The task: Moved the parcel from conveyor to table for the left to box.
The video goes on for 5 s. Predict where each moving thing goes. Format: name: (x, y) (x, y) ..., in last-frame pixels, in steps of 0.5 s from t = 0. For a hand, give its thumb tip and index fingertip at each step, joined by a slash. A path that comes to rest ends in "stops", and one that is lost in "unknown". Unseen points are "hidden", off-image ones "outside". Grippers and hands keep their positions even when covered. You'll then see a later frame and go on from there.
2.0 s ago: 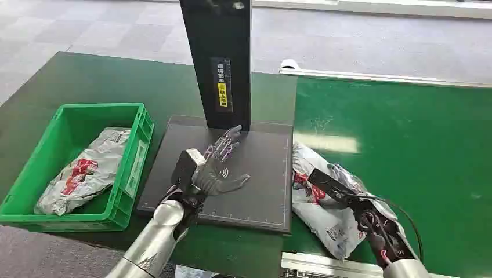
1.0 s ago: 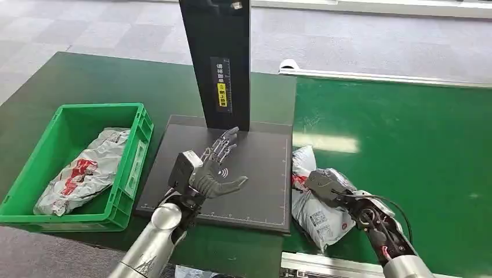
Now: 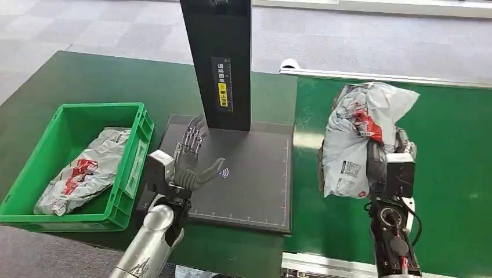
grey plastic parcel with red print: (363, 138) (387, 140) (355, 147) (260, 177) (244, 177) (244, 180) (245, 181) (247, 182) (247, 181) (245, 179) (240, 178)
left robot hand: (223, 160)/(201, 116) (209, 150)/(182, 108) (193, 139)/(154, 101) (191, 132)/(145, 95) (191, 134)/(146, 96) (193, 134)/(148, 96) (221, 163)/(196, 118) (249, 192)/(243, 141) (266, 207)/(272, 161) (267, 203)/(273, 176) (265, 196)/(270, 179)
right robot hand: (372, 143)/(398, 131) (396, 150)/(429, 140) (361, 151)/(386, 134) (252, 169)/(254, 144) (234, 169)/(238, 144) (231, 174)/(228, 134) (253, 160)/(262, 116) (276, 145)/(296, 99) (291, 140)/(316, 92) (295, 147)/(318, 103) (299, 151)/(319, 109)

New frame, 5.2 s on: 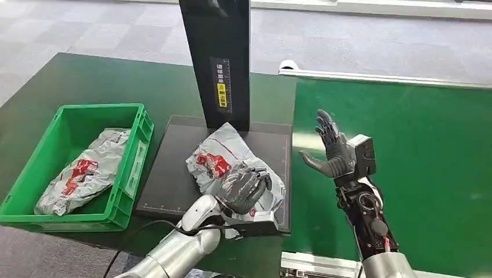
grey plastic parcel with red print: (237, 177) (240, 181) (241, 183) (241, 183) (227, 175) (209, 166) (198, 164) (198, 173) (224, 171) (228, 153) (177, 121)
left robot hand: (263, 192)/(268, 177) (241, 168)/(249, 158) (224, 154)/(234, 146) (240, 151)/(247, 140) (230, 149)/(236, 135) (213, 147)/(218, 130) (205, 150)/(210, 133) (211, 158)/(215, 145) (220, 154)/(226, 143) (196, 130)/(204, 121) (120, 89)/(131, 86)
right robot hand: (300, 152)/(319, 110) (305, 150)/(325, 107) (308, 149)/(329, 106) (311, 159)/(329, 117) (307, 163)/(326, 120) (303, 164)/(321, 121) (300, 165)/(319, 122) (301, 165)/(320, 122) (305, 168)/(324, 124) (311, 171)/(330, 128) (316, 172)/(337, 131)

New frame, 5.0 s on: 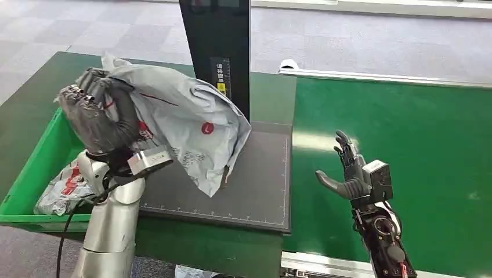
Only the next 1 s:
grey plastic parcel with red print: (177, 121) (134, 124) (92, 126)
left robot hand: (120, 89)/(131, 86) (97, 104)/(100, 95) (74, 120)/(69, 104)

